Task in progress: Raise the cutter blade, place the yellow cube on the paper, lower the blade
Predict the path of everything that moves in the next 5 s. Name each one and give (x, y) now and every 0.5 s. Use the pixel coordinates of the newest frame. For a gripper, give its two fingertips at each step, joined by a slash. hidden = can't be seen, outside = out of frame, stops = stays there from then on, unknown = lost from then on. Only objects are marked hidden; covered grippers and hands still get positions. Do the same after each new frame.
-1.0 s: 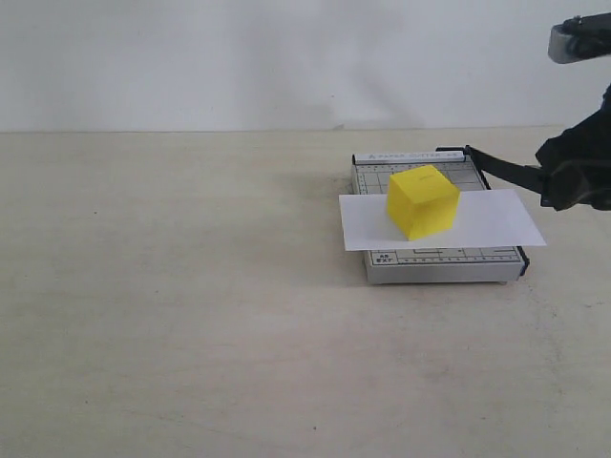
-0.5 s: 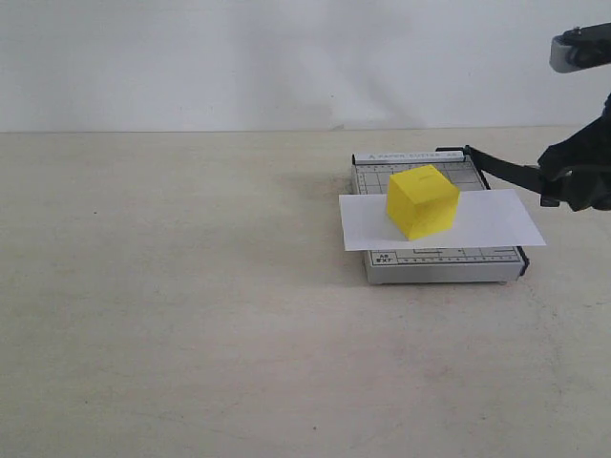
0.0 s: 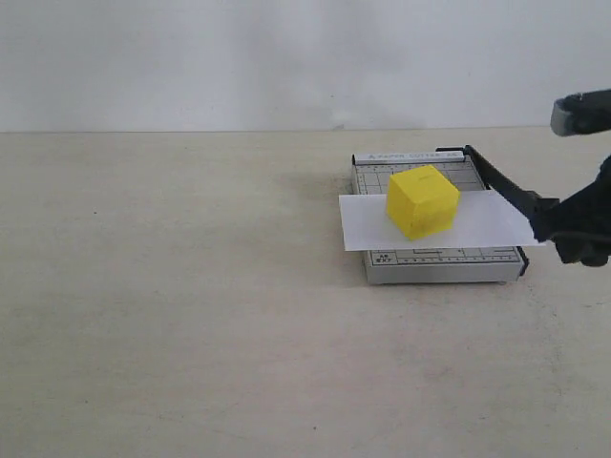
black cutter blade arm with handle: (539, 210) (537, 230) (535, 246) (534, 251) stops
robot's right gripper: (564, 253)/(590, 248) (561, 299)/(583, 296) (555, 319)/(576, 317) (550, 322)/(570, 321) (509, 346)/(575, 339) (510, 283)/(574, 267) (592, 168)/outside outside outside outside outside

